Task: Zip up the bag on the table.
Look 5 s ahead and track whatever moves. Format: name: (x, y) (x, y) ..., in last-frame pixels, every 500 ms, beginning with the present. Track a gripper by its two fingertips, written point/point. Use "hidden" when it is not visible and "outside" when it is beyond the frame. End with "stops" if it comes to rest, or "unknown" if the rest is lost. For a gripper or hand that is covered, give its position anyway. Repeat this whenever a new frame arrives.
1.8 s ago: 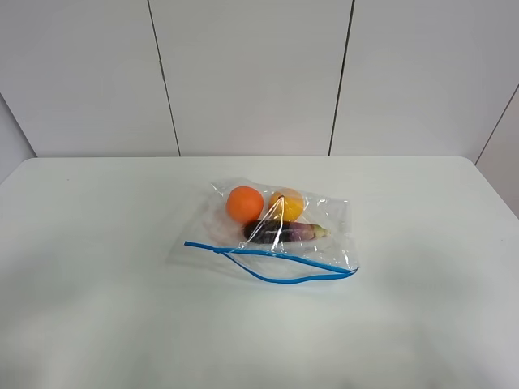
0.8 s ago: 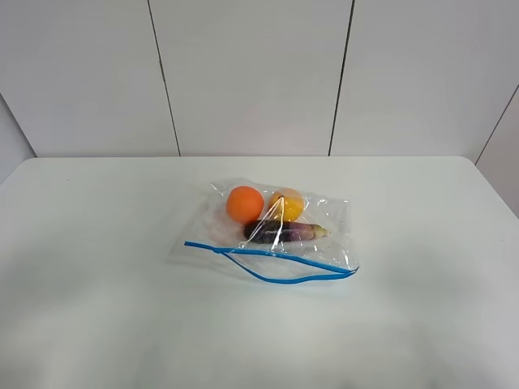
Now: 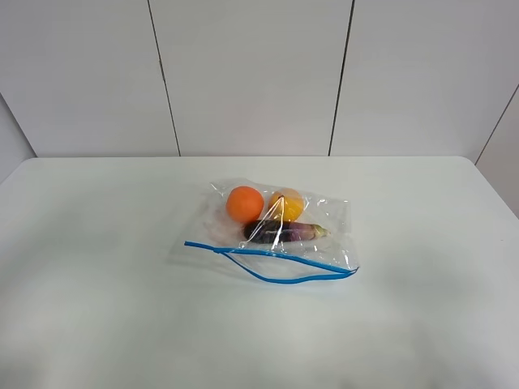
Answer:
left gripper: outside (108, 201)/(54, 213) (167, 212)/(133, 231) (192, 226)/(165, 249) (205, 233)/(180, 255) (205, 234)/(185, 253) (206, 237)/(189, 253) (207, 242)/(195, 254) (203, 246)/(198, 251) (205, 243)/(202, 247) (212, 232)/(210, 235)

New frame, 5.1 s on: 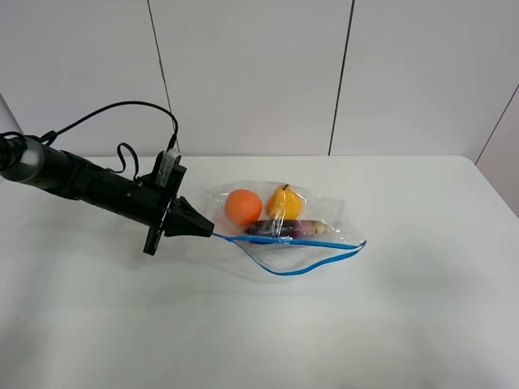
clear zip bag with blue zipper: (279, 224) (277, 213) (274, 202) (274, 200) (274, 200) (274, 200) (274, 201) (274, 203) (272, 202) (269, 198) (258, 202)
orange: (243, 207) (239, 203) (235, 199) (234, 199) (234, 199) (234, 199) (234, 199) (234, 200) (233, 202) (231, 204) (224, 211)
yellow pear: (285, 204) (279, 201) (274, 198) (273, 198) (273, 198) (273, 198) (273, 198) (273, 200) (271, 202) (270, 203) (264, 215)
purple eggplant: (284, 231) (278, 223) (273, 214) (272, 213) (272, 213) (272, 213) (272, 213) (271, 214) (271, 215) (273, 212) (266, 214)
left gripper: (213, 229)/(212, 233) (204, 210)/(203, 213) (195, 191)/(194, 194) (194, 188)/(194, 191) (195, 188)/(194, 191) (195, 188)/(194, 191) (195, 188)/(194, 191) (195, 188)/(194, 191) (195, 185)/(194, 188) (187, 172)/(187, 175) (171, 162)/(171, 165)
right gripper: outside outside (292, 173)/(305, 177) (212, 197)/(237, 208) (200, 195)/(212, 214) (205, 191)/(209, 212) (208, 194)/(209, 206) (210, 199)/(210, 201) (211, 197)/(211, 198) (217, 185)/(217, 186) (234, 176)/(234, 177)

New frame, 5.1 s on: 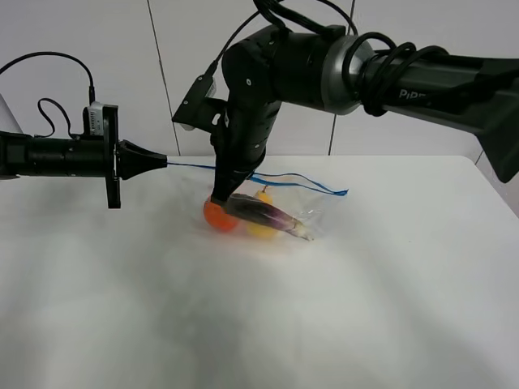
clear zip bag with blue zipper: (255, 203) (242, 206) (232, 200) (223, 192) (214, 184) (211, 183) (207, 204) (213, 225) (230, 240) stops
orange: (222, 213) (208, 218) (200, 216) (192, 211) (186, 204) (182, 206) (182, 206) (197, 208) (225, 213) stops
yellow pear: (263, 218) (245, 228) (238, 224) (229, 217) (223, 208) (220, 210) (210, 221) (219, 229) (251, 235) stops
purple eggplant: (264, 215) (246, 219) (238, 211) (228, 203) (221, 194) (219, 194) (210, 213) (217, 234) (244, 251) stops
left gripper: (167, 160)/(167, 163) (150, 153)/(150, 156) (138, 150)/(138, 153) (128, 145)/(128, 148) (118, 140)/(118, 143) (116, 140)/(116, 144) (118, 142)/(118, 145) (129, 155)/(129, 159) (147, 180)/(145, 184) (148, 182)/(147, 186) (149, 174)/(145, 192)
right gripper: (238, 173)/(238, 175) (256, 176)/(256, 178) (261, 164)/(261, 165) (264, 151)/(264, 153) (271, 143)/(271, 145) (274, 141)/(275, 143) (259, 142)/(278, 154) (255, 135)/(285, 141) (267, 117)/(295, 103) (340, 94)/(392, 78) (410, 100)/(475, 94)

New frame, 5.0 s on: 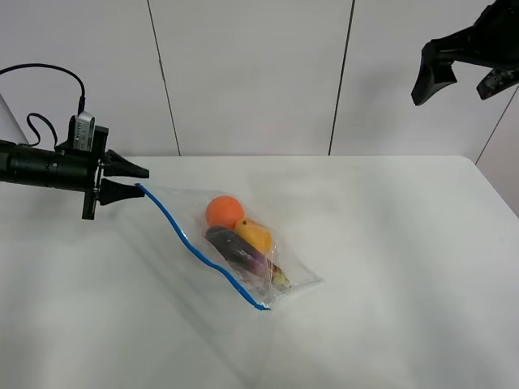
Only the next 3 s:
left gripper: (149, 173)/(144, 192) (138, 170)/(113, 203) (88, 152)/(35, 160) outside outside outside outside
right gripper: (416, 101)/(482, 96) (457, 118)/(517, 111) (482, 154)/(517, 150) outside outside outside outside

